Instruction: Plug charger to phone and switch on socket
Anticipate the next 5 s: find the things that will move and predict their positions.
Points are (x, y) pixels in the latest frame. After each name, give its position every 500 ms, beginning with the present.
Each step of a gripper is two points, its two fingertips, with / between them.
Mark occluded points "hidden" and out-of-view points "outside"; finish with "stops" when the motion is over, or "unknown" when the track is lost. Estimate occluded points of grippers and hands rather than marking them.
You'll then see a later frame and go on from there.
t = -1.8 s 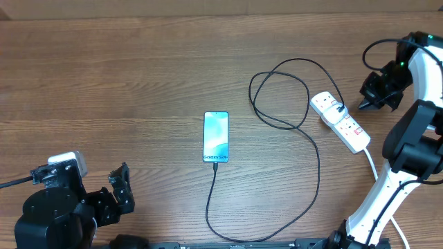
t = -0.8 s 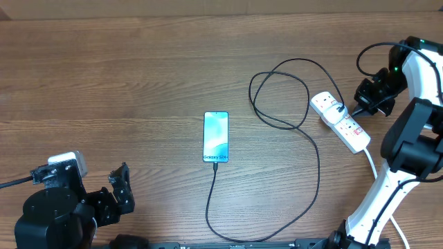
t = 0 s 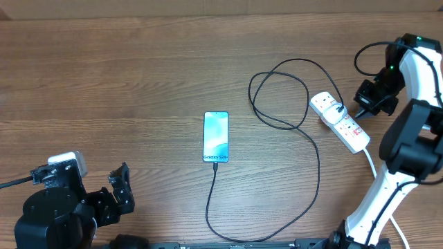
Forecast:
robot's left gripper: (75, 180)/(124, 169) (75, 180)/(124, 169) (75, 180)/(124, 169) (75, 180)/(124, 169) (75, 180)/(124, 169) (75, 180)/(124, 169) (75, 180)/(124, 169) (75, 181)/(124, 170) (69, 186)/(118, 172) (43, 241)/(93, 220) outside
robot's right gripper: (358, 117)/(358, 117) (364, 111)/(364, 111) (353, 116)/(353, 116) (348, 117)/(348, 117) (348, 116)/(348, 116) (348, 122)/(348, 122) outside outside outside (422, 52)/(427, 53) outside

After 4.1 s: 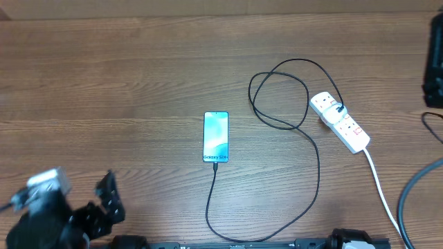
robot's left gripper: (61, 194)/(110, 176) outside/(90, 230) outside outside stops
robot's right gripper: (436, 19)/(441, 21) (432, 66)/(436, 66) outside outside outside outside outside (373, 132)/(405, 138) (347, 131)/(375, 142) (343, 134)/(370, 147) (342, 135)/(370, 149)

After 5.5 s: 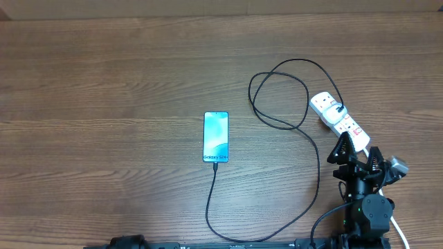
robot's left gripper: outside outside outside outside outside outside (94, 179)/(133, 169) (115, 151)/(152, 149) (124, 143)/(160, 145) stops

